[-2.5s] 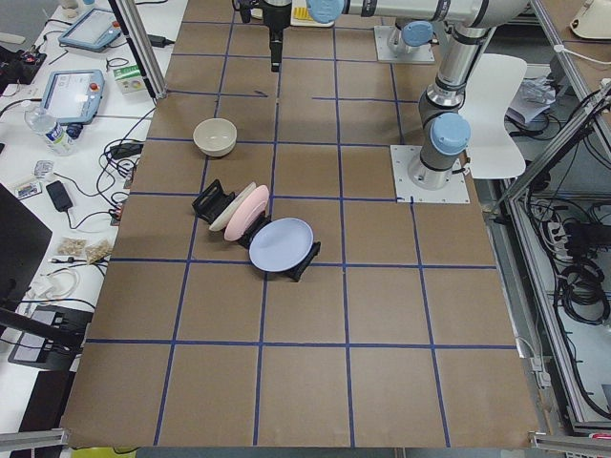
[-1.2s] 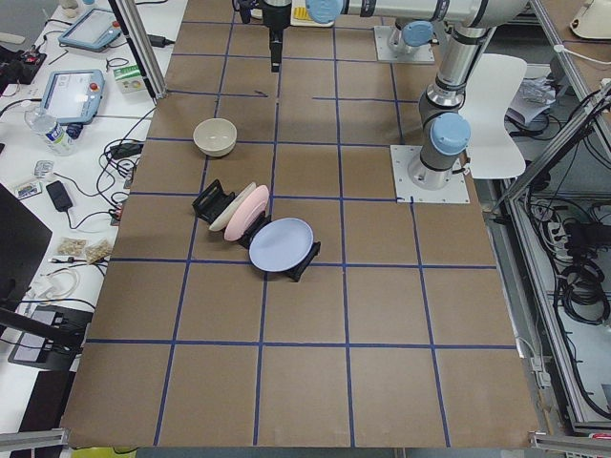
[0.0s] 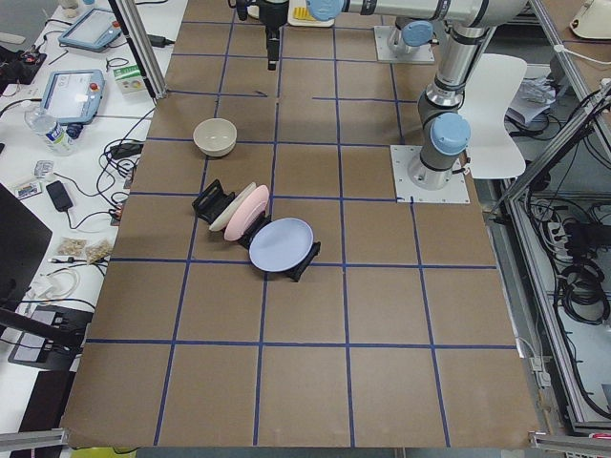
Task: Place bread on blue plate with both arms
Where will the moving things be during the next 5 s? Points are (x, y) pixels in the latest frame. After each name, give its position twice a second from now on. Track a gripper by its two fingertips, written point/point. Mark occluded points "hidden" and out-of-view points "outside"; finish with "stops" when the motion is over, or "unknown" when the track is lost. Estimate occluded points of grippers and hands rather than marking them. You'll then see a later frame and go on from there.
blue plate: (281, 244) (281, 244) (281, 244) (281, 244) (281, 244) (281, 244) (281, 244) (281, 243) (288, 231) (294, 219) (291, 175)
robot's left gripper: (272, 71)/(270, 52) (272, 98)/(262, 77) (283, 145)/(264, 123) (302, 207)/(281, 184) (303, 262)/(287, 241) (305, 273)/(289, 253) (305, 275)/(291, 256) (299, 269)/(297, 266) (297, 265)/(297, 265) (304, 248)/(304, 248) (324, 198)/(324, 198)
robot's right gripper: outside outside outside outside (307, 10)/outside (308, 15)/(307, 4) (311, 19)/(309, 8) (311, 20)/(310, 11) (312, 9)/(311, 7) outside outside

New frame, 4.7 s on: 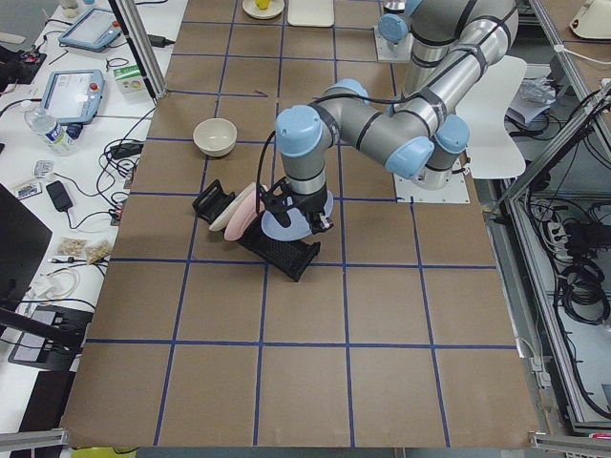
blue plate: (297, 214) (286, 147) (282, 115) (282, 105) (282, 94) stops
yellow ridged bread: hidden hidden hidden hidden (288, 10) (288, 22) (286, 44) (285, 65) (282, 82) (279, 92) (279, 94)
robot's left gripper: (315, 231)/(315, 231) (310, 170)/(310, 170) (276, 99)/(276, 99) (266, 83)/(266, 83) (273, 98)/(273, 98) (274, 106)/(274, 106) (263, 109)/(270, 95) (270, 106)/(279, 87) (271, 88)/(278, 70) (275, 82)/(280, 63) (275, 81)/(280, 62)
robot's right gripper: outside outside outside outside (290, 7)/(290, 6) (289, 33)/(288, 32) (286, 55)/(286, 54) (282, 76)/(281, 75) (281, 83)/(280, 80) (280, 80)/(276, 73) (271, 57)/(268, 51)

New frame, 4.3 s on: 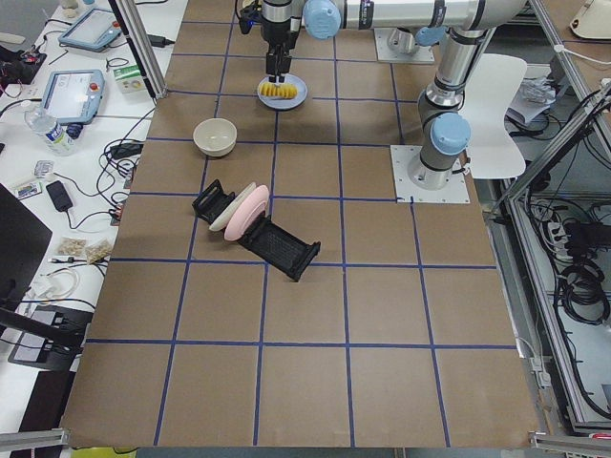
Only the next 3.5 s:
robot's right gripper: (281, 83)/(278, 77) (274, 69)/(271, 63) (269, 30)/(268, 25) outside outside outside stops

